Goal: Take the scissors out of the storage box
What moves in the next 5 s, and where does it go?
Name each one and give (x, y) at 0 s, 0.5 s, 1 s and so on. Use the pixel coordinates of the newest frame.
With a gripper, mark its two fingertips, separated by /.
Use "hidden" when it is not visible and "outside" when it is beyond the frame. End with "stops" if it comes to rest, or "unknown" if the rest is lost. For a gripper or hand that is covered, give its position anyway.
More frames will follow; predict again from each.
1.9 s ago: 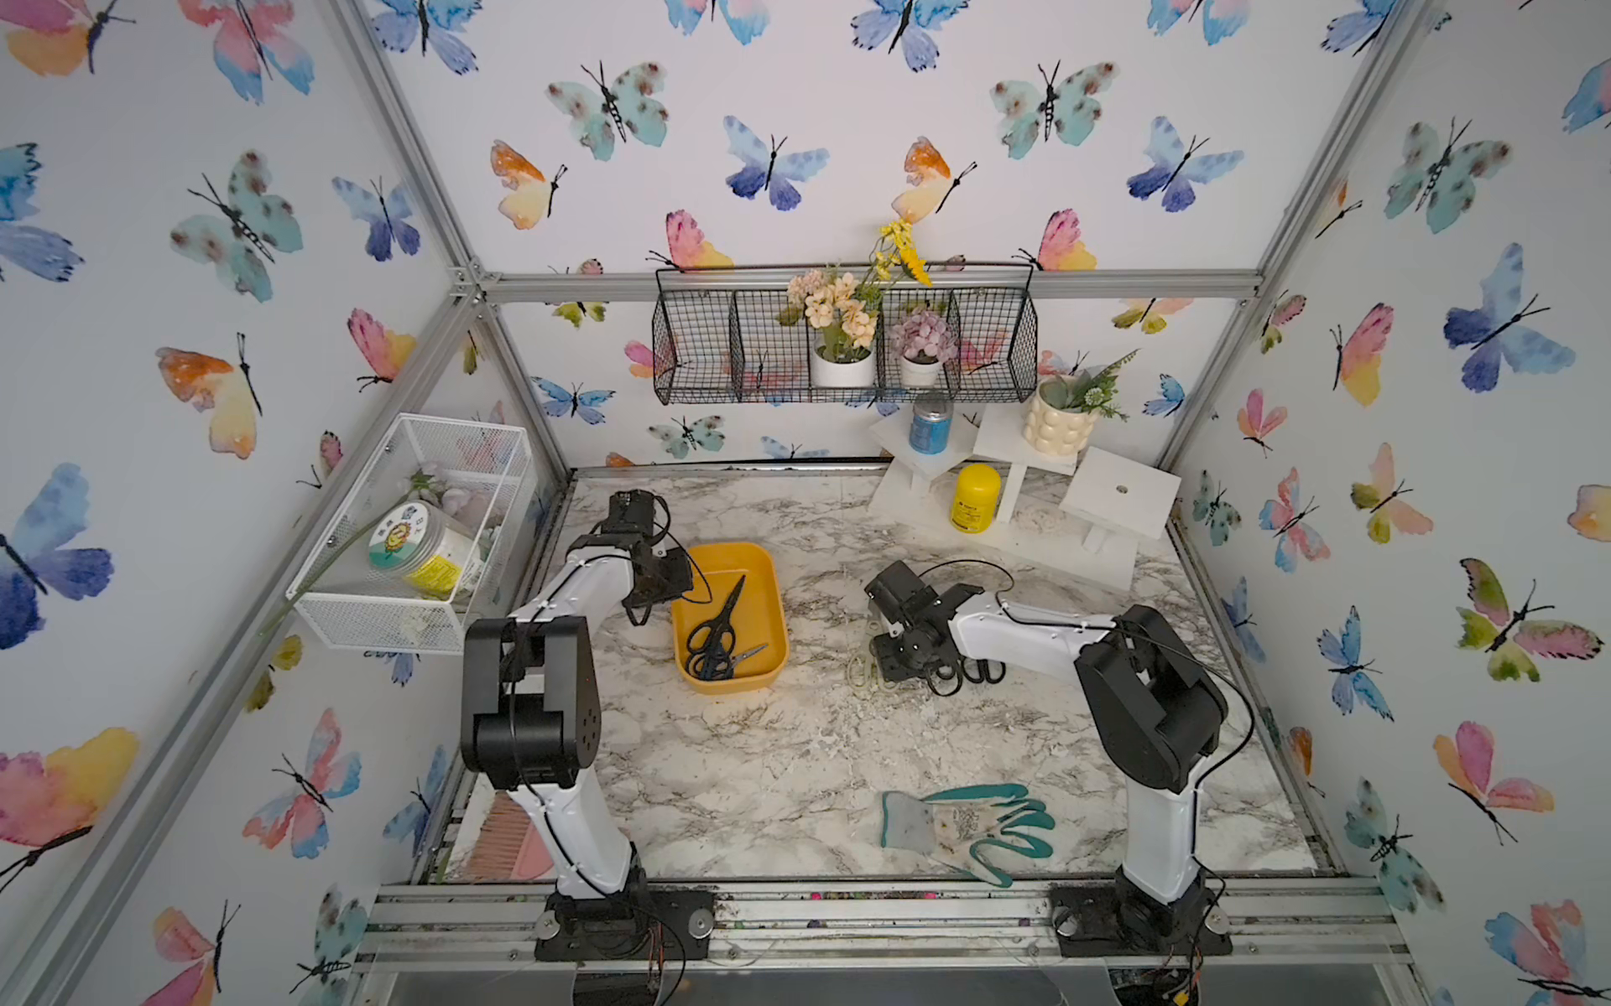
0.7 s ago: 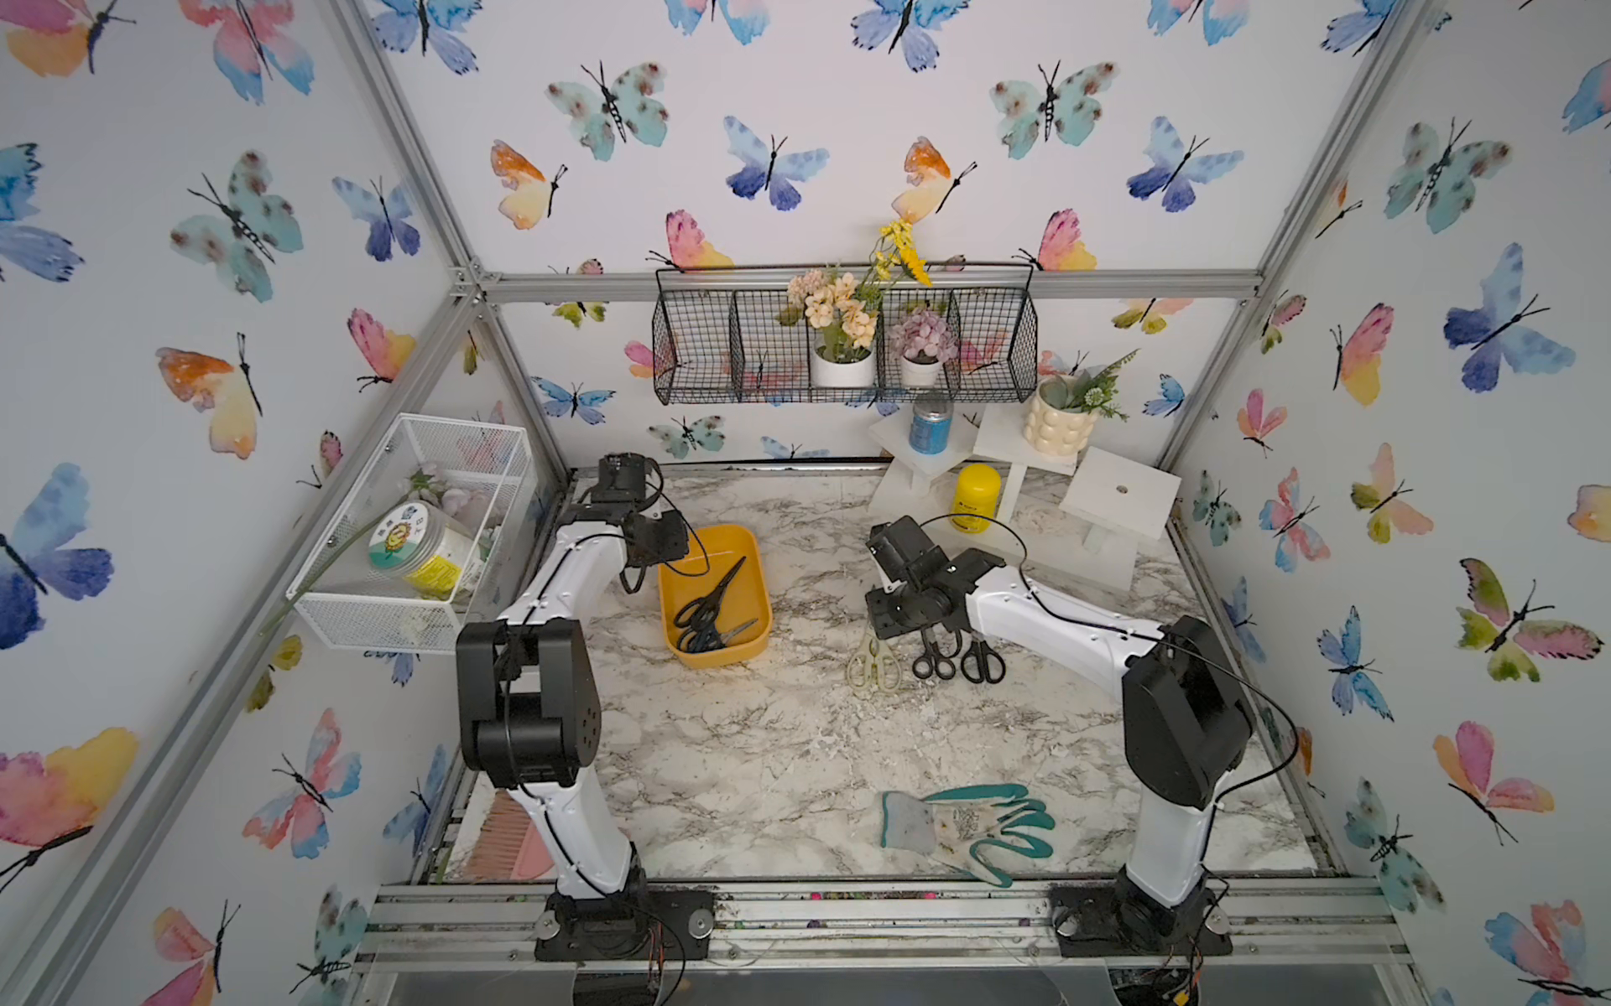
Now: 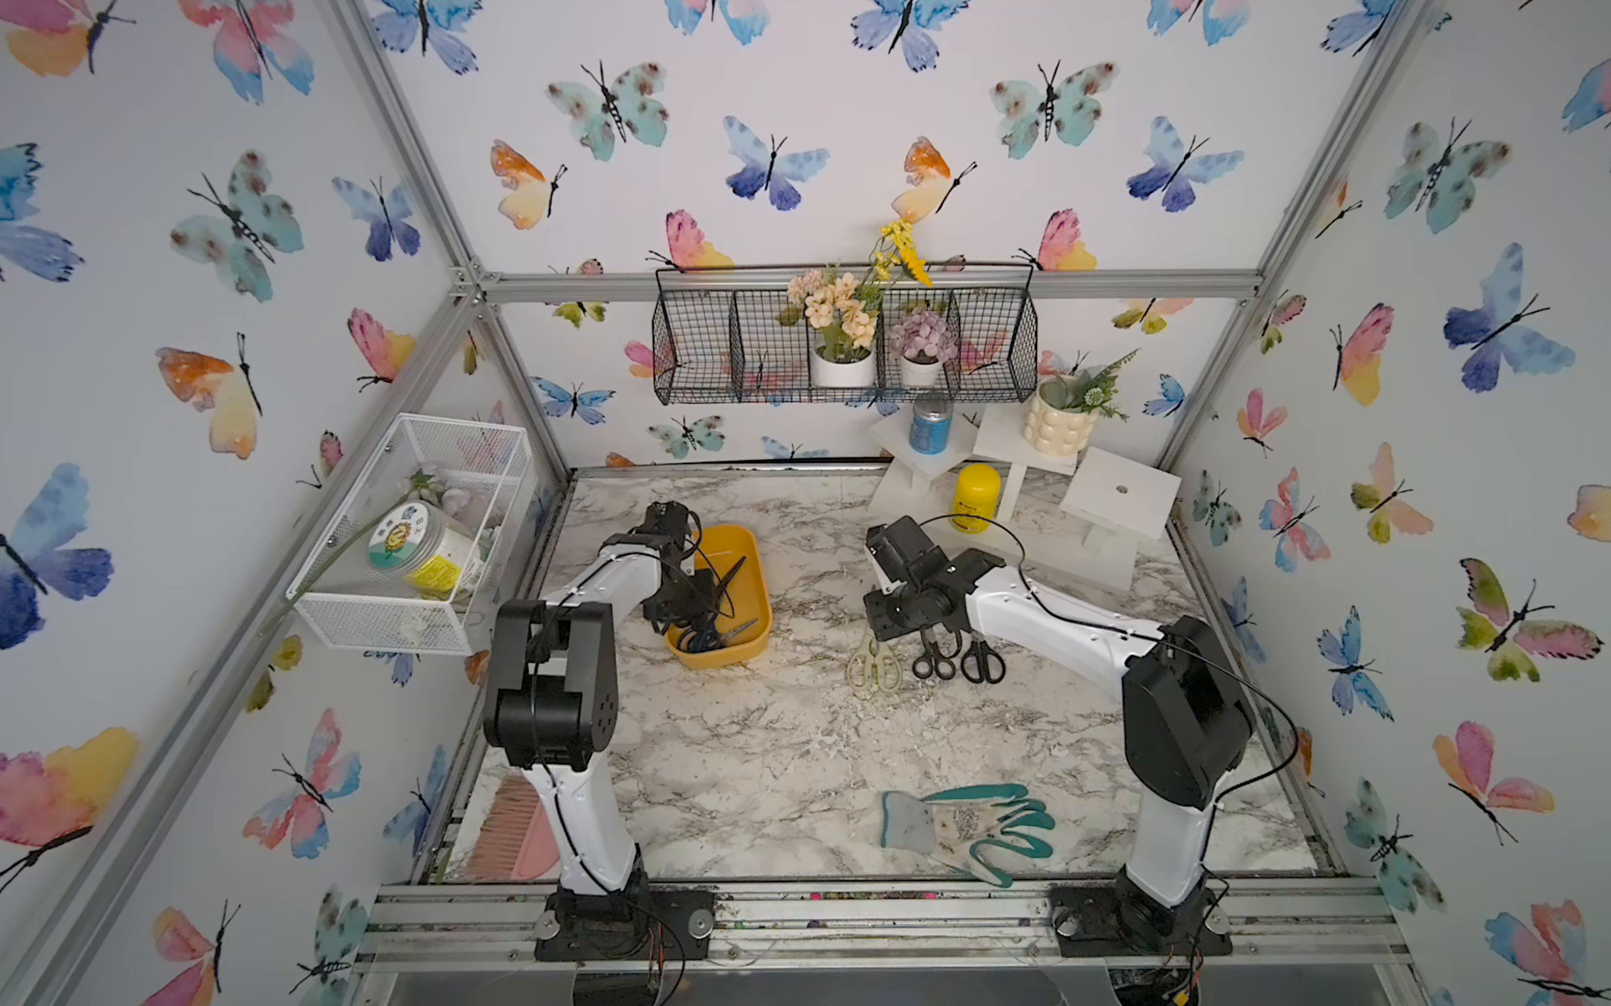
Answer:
large all-black scissors: (707, 604) (707, 604) (707, 602) (709, 601) (708, 600) (703, 591) (721, 577) (762, 564) (795, 595) (819, 625) (814, 642)
left gripper: (682, 624)/(707, 616) (686, 620)/(709, 613) (689, 619)/(710, 611) (690, 617)/(708, 610) (693, 619)/(709, 613) (693, 612)/(707, 609) (712, 602)/(724, 599) (750, 592)/(765, 589) (785, 624)/(800, 621) (811, 655)/(826, 652) (804, 669)/(819, 666)

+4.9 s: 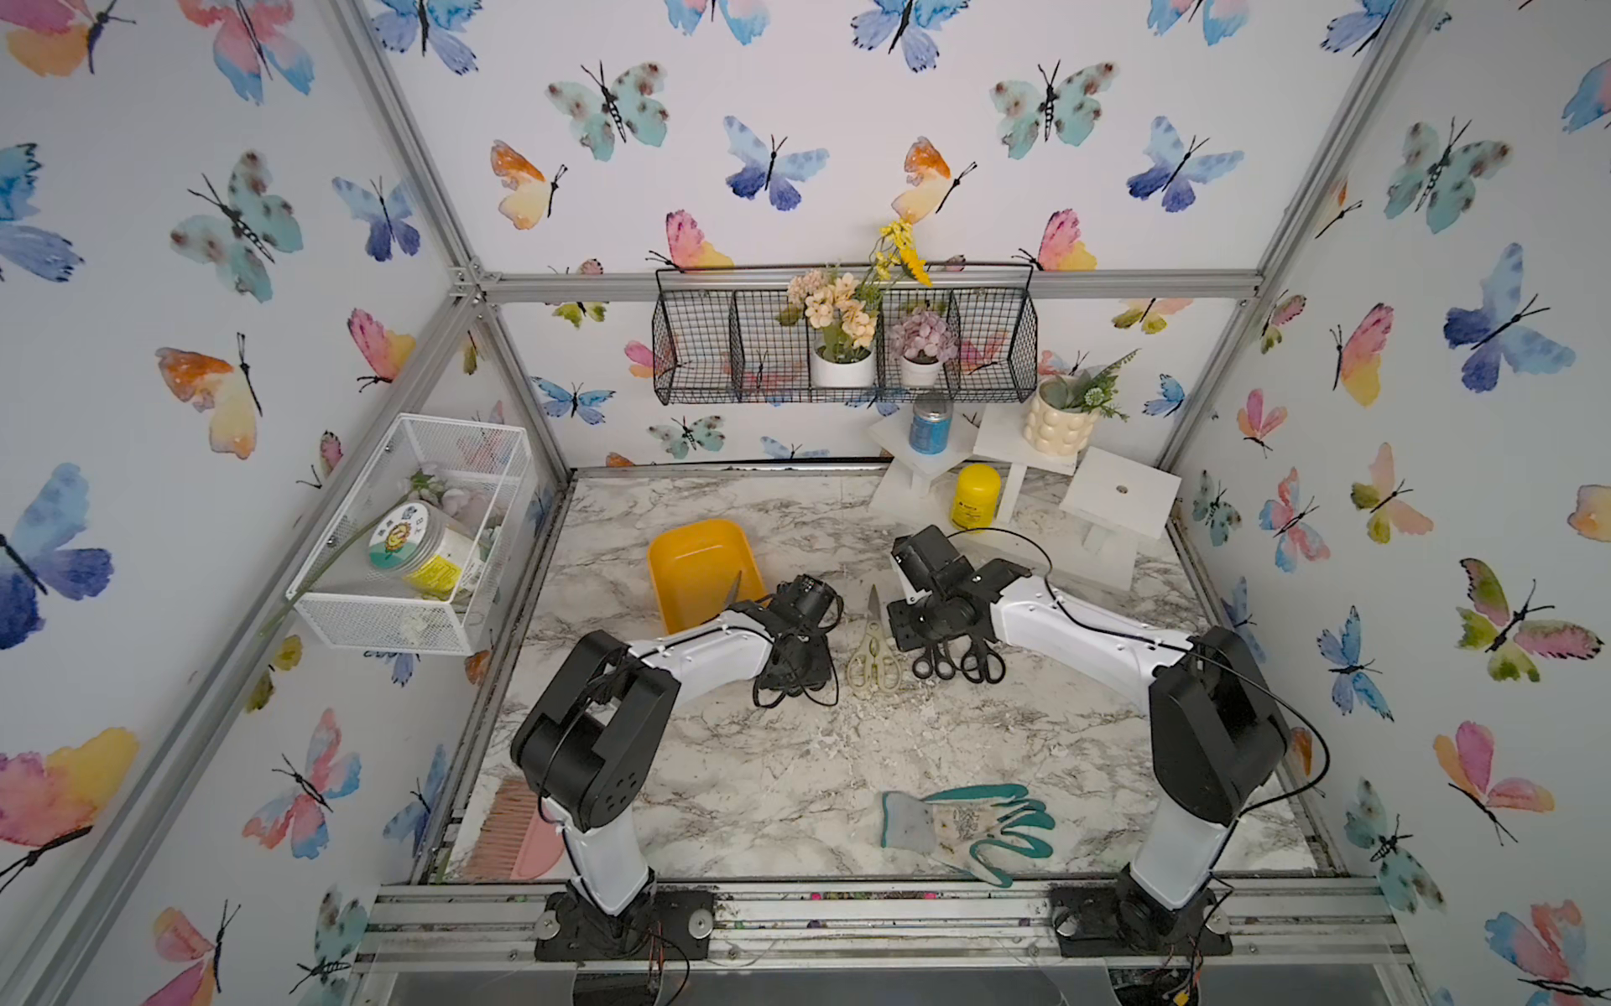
blue-handled scissors: (720, 611) (720, 611) (720, 611) (720, 611) (720, 610) (719, 607) (714, 600) (707, 588) (720, 579) (761, 597) (781, 624)
left gripper: (803, 669)/(818, 666) (808, 669)/(823, 666) (804, 658)/(831, 655) (740, 630)/(770, 628) (687, 616)/(717, 613) (700, 628)/(725, 623) (703, 617)/(720, 612) (697, 601)/(710, 598) (711, 592)/(725, 589) (754, 614)/(769, 611) (773, 643)/(788, 641)
right gripper: (896, 639)/(921, 641) (896, 639)/(921, 641) (896, 639)/(921, 641) (893, 635)/(919, 637) (888, 630)/(913, 632) (880, 626)/(905, 629) (878, 626)/(904, 629) (878, 626)/(904, 629) (877, 623)/(902, 626) (891, 610)/(916, 613) (906, 603)/(931, 606)

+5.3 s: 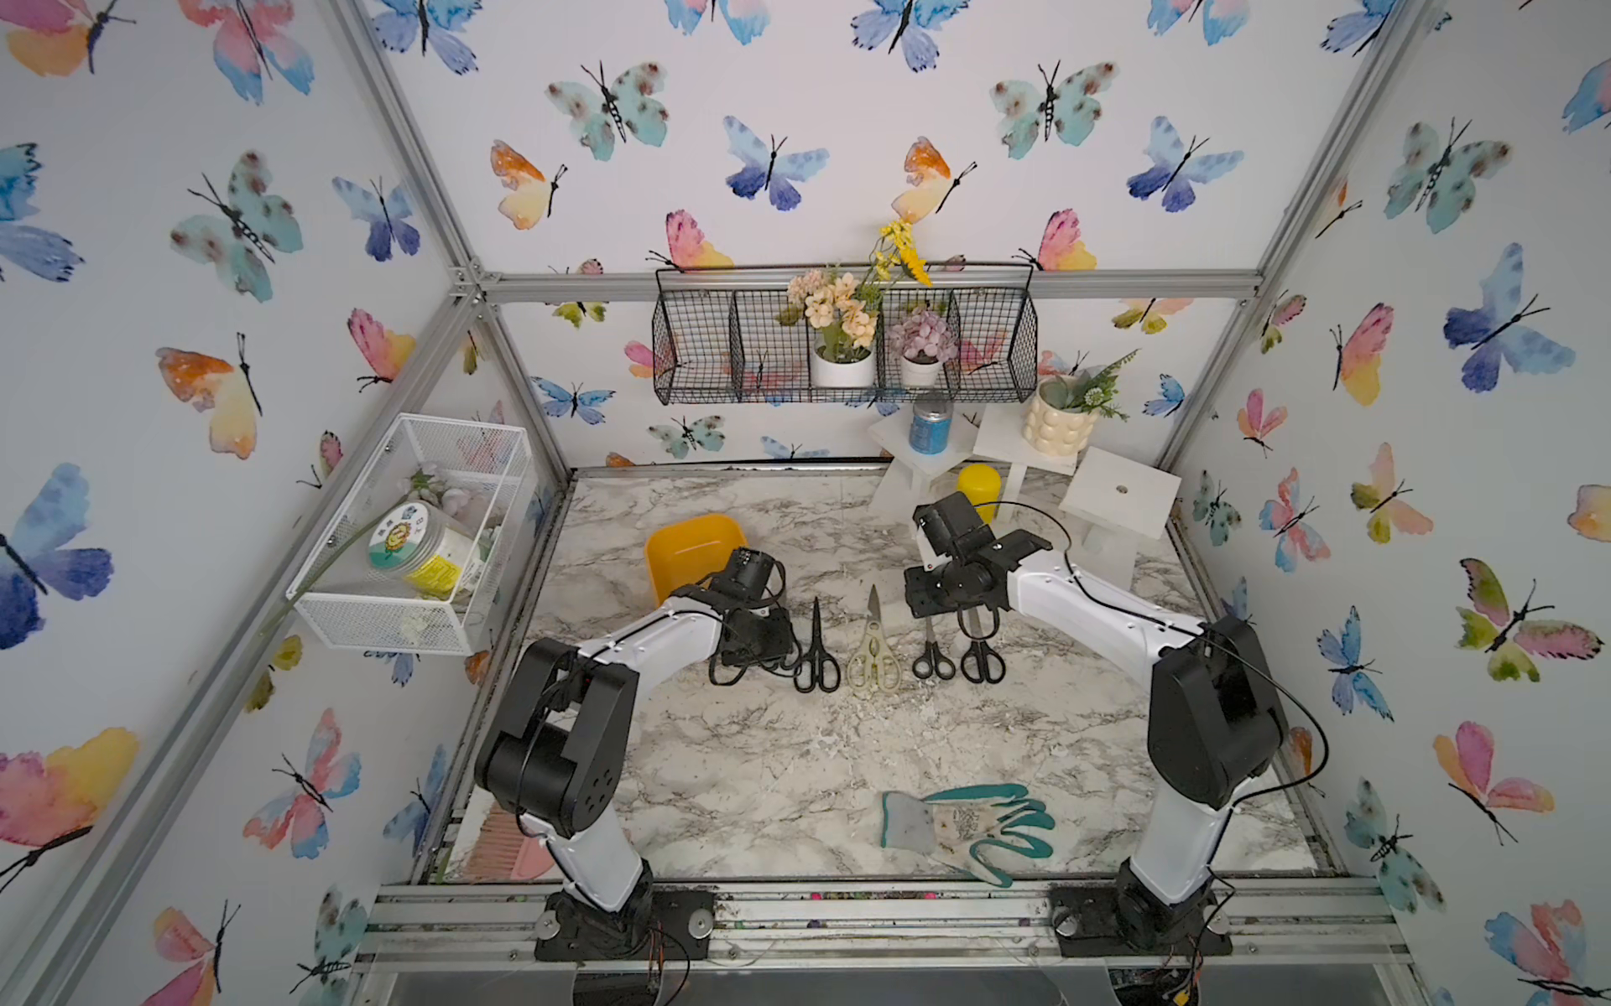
left gripper: (763, 654)/(778, 651) (749, 658)/(765, 655) (744, 667)/(767, 665) (729, 646)/(756, 642) (712, 616)/(741, 612) (699, 606)/(728, 601) (695, 615)/(720, 610) (696, 610)/(715, 606) (698, 596)/(713, 593) (700, 579)/(715, 577) (712, 592)/(727, 589)

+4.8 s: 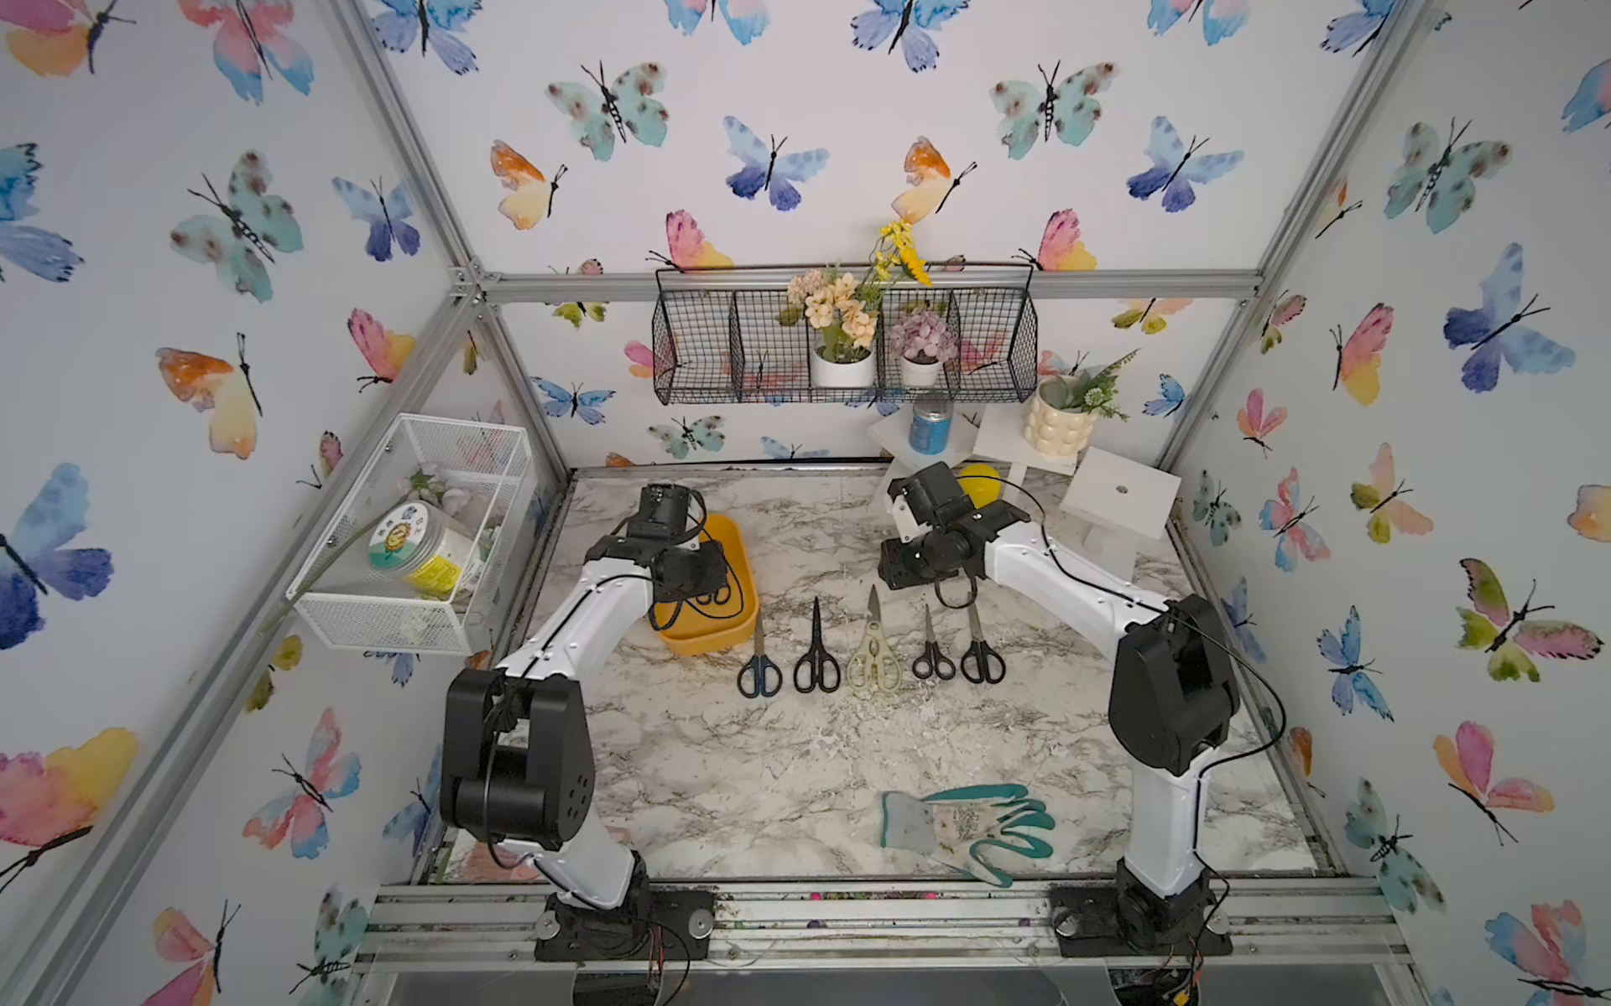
small black-handled scissors: (712, 578) (740, 599) (770, 626) (756, 610) (738, 596) (721, 586) (715, 589) (715, 581) (713, 577) (716, 567) (736, 568)
left gripper: (700, 583)/(715, 581) (730, 604)/(745, 601) (765, 634)/(780, 631) (749, 618)/(764, 615) (732, 605)/(747, 602) (716, 596)/(732, 594) (705, 601)/(725, 596) (707, 591)/(725, 589) (705, 587)/(721, 584) (709, 576)/(724, 573) (728, 572)/(744, 569)

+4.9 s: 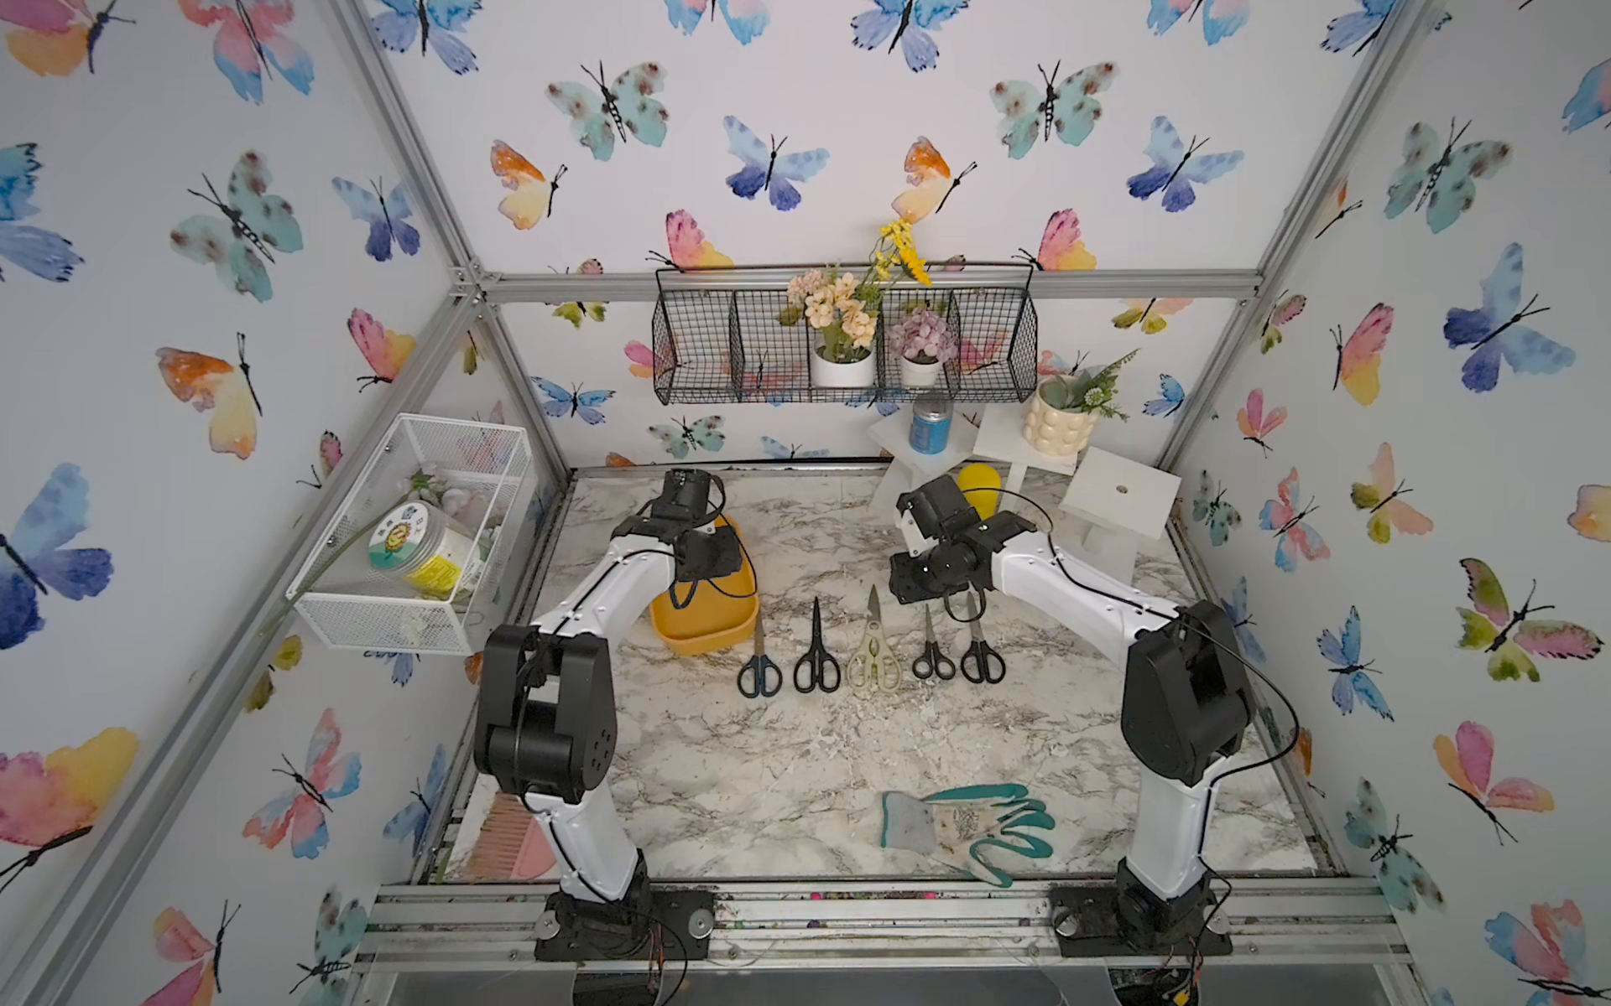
yellow storage box: (702, 583) (702, 583) (702, 583) (702, 583) (701, 583) (697, 583) (678, 581) (659, 581) stops
small black-handled scissors: (720, 558) (801, 606) (808, 611) (805, 617) (801, 620) (788, 613) (751, 590) stops
left gripper: (712, 566)/(728, 563) (793, 596)/(808, 594) (803, 606)/(818, 604) (800, 622)/(815, 618) (796, 630)/(811, 625) (782, 624)/(798, 619) (729, 613)/(753, 610) (707, 622)/(734, 617) (731, 598)/(755, 593) stops

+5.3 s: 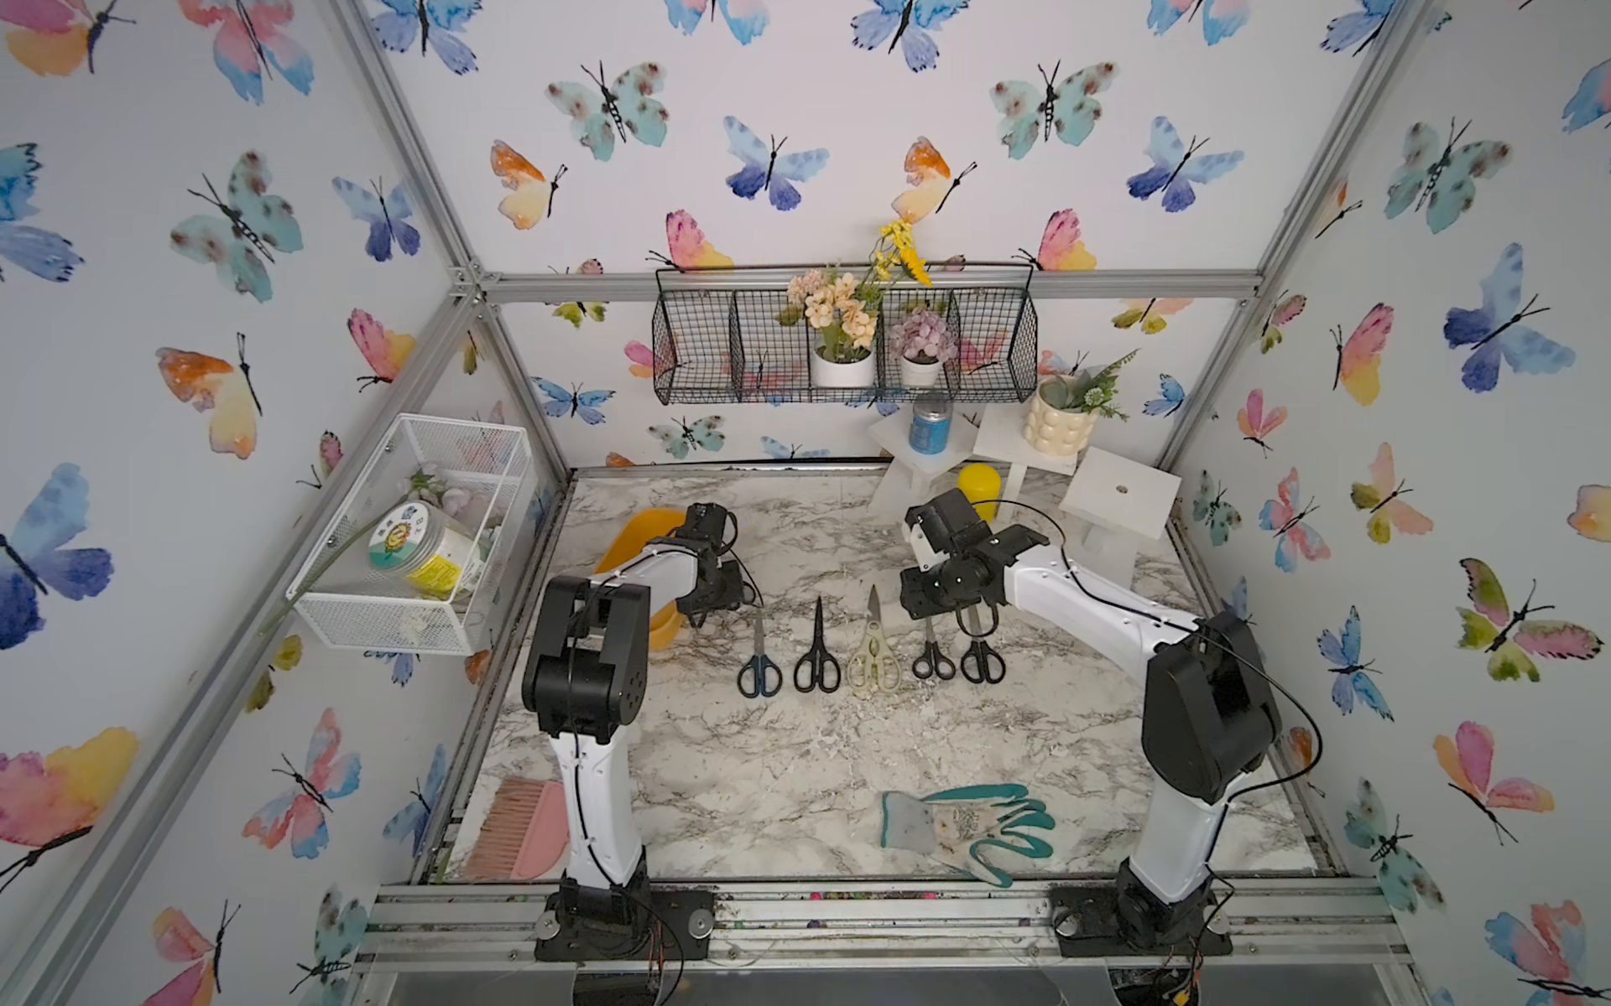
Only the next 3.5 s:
small black-handled scissors: (738, 586) (717, 631) (711, 663) stops
left gripper: (720, 604)/(735, 599) (700, 646)/(715, 641) (693, 676)/(709, 670) (688, 659)/(713, 654) (694, 610)/(733, 607) (651, 615)/(708, 610) (617, 631)/(681, 626) (617, 631)/(682, 629)
right gripper: (906, 609)/(931, 611) (904, 604)/(929, 606) (898, 599)/(923, 602) (896, 601)/(923, 603) (919, 601)/(957, 602) (1032, 599)/(1087, 605) (1070, 610)/(1132, 621) (1062, 616)/(1125, 624)

